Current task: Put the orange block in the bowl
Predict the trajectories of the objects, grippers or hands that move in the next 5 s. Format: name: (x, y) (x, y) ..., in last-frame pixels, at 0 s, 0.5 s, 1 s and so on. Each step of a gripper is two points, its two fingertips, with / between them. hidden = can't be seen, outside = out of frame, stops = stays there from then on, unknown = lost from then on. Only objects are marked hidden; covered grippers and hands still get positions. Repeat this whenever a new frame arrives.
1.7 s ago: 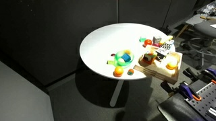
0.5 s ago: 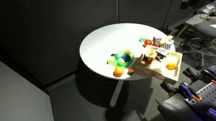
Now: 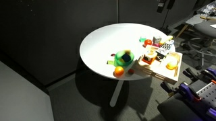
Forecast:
gripper: (170, 9)/(161, 13) (154, 12)/(145, 16) (151, 19)/(141, 25) (151, 26)/(141, 31) (151, 26)/(141, 32) (150, 31)/(140, 36) (146, 34)/(136, 38) (142, 36)/(132, 39) (139, 39)/(129, 42) (136, 44)/(126, 47) (134, 47)/(125, 49)

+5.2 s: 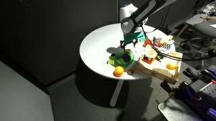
orange block: (127, 52) (127, 52) (127, 52) (127, 52) (128, 52) (128, 51) (129, 48) (133, 46) (136, 47) (132, 50) (130, 55)
gripper: (134, 47)/(125, 50) (134, 48)/(125, 51) (134, 49)/(125, 52) (133, 49)/(124, 52) (132, 51)/(126, 53) (130, 49)/(126, 51) (131, 45)/(126, 47) (137, 44)/(132, 46) (140, 44)/(134, 46) (136, 47)/(131, 49) (135, 49)/(127, 53)

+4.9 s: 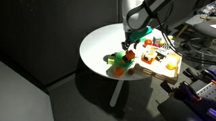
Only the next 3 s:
gripper: (135, 49)/(128, 52) (136, 48)/(127, 53) (134, 46)/(125, 50) (136, 44)/(127, 49) (142, 42)/(132, 46) (153, 42)/(141, 48) (160, 41)/(148, 47)

